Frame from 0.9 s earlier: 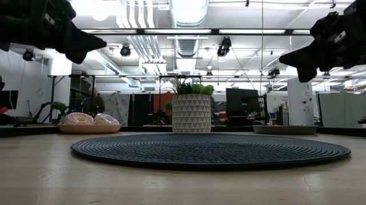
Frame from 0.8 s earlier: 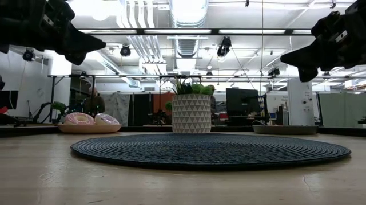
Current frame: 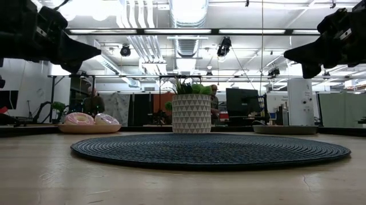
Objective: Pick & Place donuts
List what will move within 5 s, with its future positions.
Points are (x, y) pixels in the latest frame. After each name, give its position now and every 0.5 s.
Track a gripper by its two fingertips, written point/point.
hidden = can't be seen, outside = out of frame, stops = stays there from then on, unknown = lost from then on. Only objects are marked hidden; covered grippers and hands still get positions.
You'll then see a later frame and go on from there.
robot's left gripper: (99, 55)/(99, 55) (98, 62)/(98, 62) (96, 71)/(96, 71) (96, 69)/(96, 69) stops
robot's right gripper: (284, 55)/(284, 55) (284, 55)/(284, 55) (283, 62)/(283, 62) (283, 65)/(283, 65) (285, 54)/(285, 54) stops

